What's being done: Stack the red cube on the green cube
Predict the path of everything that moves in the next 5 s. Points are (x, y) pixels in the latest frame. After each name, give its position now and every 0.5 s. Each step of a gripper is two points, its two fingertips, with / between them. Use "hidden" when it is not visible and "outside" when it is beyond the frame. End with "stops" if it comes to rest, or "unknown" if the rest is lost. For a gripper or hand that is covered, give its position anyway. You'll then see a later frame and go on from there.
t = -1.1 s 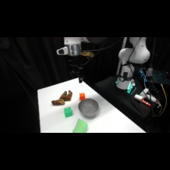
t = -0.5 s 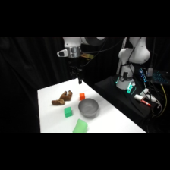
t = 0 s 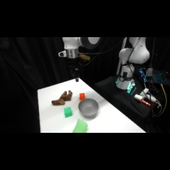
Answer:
red cube: (82, 96) (82, 96) (82, 96) (82, 96) (82, 96) (82, 96) (82, 96) (80, 93) (76, 90) (70, 93) (65, 98)
gripper: (74, 77)/(77, 81) (76, 78)/(78, 82) (76, 83)/(78, 88) (78, 88)/(79, 94) (80, 92)/(82, 98) (83, 95)/(84, 100) (83, 96)/(84, 100) (81, 93)/(83, 97) (77, 89)/(78, 93) (71, 92)/(73, 96) (66, 97)/(68, 101)

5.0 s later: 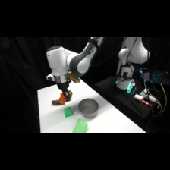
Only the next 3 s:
red cube: (65, 98) (64, 104) (64, 106) (65, 107) stops
gripper: (66, 97)/(68, 101) (65, 102)/(67, 107) (66, 106)/(68, 111) (65, 105)/(68, 112) (65, 104)/(69, 112) (62, 100)/(65, 108) (60, 92)/(63, 99)

